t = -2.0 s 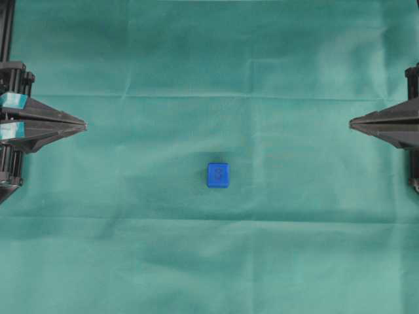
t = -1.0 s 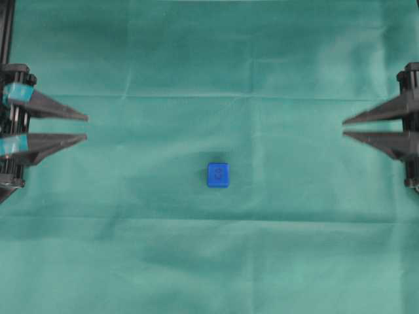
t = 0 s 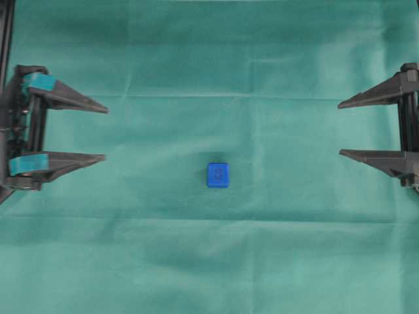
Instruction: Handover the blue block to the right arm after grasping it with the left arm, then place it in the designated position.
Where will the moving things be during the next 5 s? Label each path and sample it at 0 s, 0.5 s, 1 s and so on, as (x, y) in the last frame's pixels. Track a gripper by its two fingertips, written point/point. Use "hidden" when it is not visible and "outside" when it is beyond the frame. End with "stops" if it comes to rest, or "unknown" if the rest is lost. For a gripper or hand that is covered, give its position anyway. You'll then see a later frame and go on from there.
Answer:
robot's left gripper: (116, 98)/(108, 160) (178, 99)/(172, 163) (222, 101)/(217, 166) (227, 111)/(223, 171) (224, 115)/(220, 173) (223, 114)/(219, 172) (224, 115)/(220, 173) (224, 115)/(220, 173) (223, 125)/(219, 179) (228, 143)/(224, 190) (228, 153)/(225, 195)
robot's right gripper: (347, 158)/(343, 100) (346, 158)/(342, 100) (344, 158)/(340, 101) (344, 159)/(340, 102) (341, 159)/(337, 103) (340, 160)/(336, 103) (341, 159)/(337, 103) (340, 160)/(337, 103) (338, 160)/(334, 105) (337, 161)/(333, 105) (335, 161)/(331, 106)

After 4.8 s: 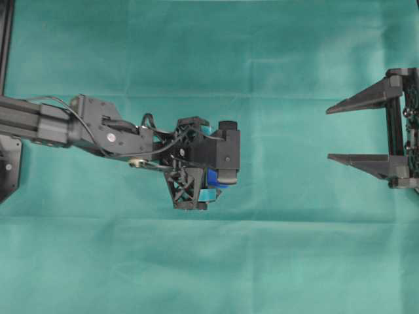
blue block: (218, 175) (218, 175) (218, 174) (218, 172) (212, 164) (205, 144) (201, 138) stops
robot's left gripper: (229, 149)/(226, 193) (230, 153)/(227, 195) (230, 162)/(228, 182) (228, 162)/(227, 182) (226, 149)/(224, 171) (220, 127)/(218, 154) (215, 118)/(214, 146) stops

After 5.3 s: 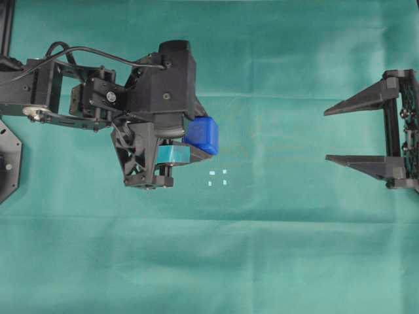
robot's right gripper: (333, 163)/(329, 108) (333, 162)/(329, 107) (333, 162)/(329, 107) (333, 163)/(329, 105) (332, 158)/(331, 100) (328, 153)/(330, 115) (328, 153)/(330, 116) (328, 153)/(330, 116) (321, 153)/(321, 116) (273, 148)/(265, 116) (222, 142)/(205, 114)

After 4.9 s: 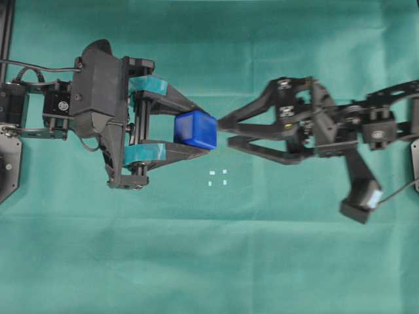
blue block: (196, 130) (195, 131) (195, 129) (198, 125) (203, 123) (212, 121) (249, 116) (253, 116) (254, 117) stops
robot's left gripper: (213, 114)/(211, 144) (212, 114)/(210, 144) (211, 113)/(209, 143) (210, 114)/(208, 144) (211, 99)/(207, 160) (202, 95)/(198, 159) (190, 93)/(186, 157) stops
robot's right gripper: (235, 142)/(220, 113) (196, 140)/(176, 112) (194, 129)/(181, 113) (194, 128)/(182, 112) (195, 127)/(182, 111) (212, 126)/(201, 109) (247, 122)/(240, 102) (246, 132)/(241, 99) (246, 131)/(247, 97) (247, 135)/(248, 101) (247, 135)/(249, 101)

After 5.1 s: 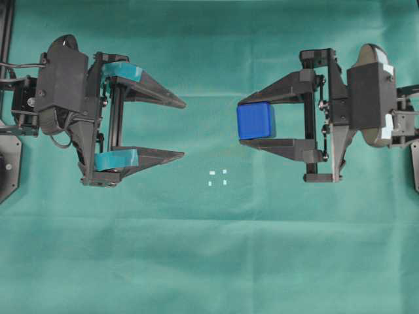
blue block: (256, 120) (257, 121) (262, 126) (268, 132) (254, 147) (231, 165) (214, 171) (207, 175) (206, 176) (218, 178) (220, 181)
robot's right gripper: (247, 135)/(249, 101) (248, 134)/(249, 100) (252, 141)/(255, 108) (262, 145)/(266, 114) (246, 159)/(249, 130) (223, 175)/(225, 150) (208, 182)/(210, 159) (203, 186)/(206, 164) (201, 187)/(203, 165) (199, 193)/(204, 157) (201, 188)/(206, 151)

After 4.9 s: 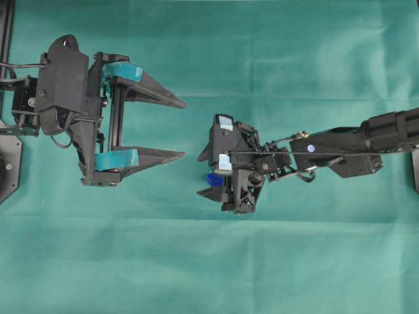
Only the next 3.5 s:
robot's right gripper: (201, 191)/(206, 155) (209, 168)/(216, 125) (232, 142)/(241, 93) (256, 131)/(265, 78) stops

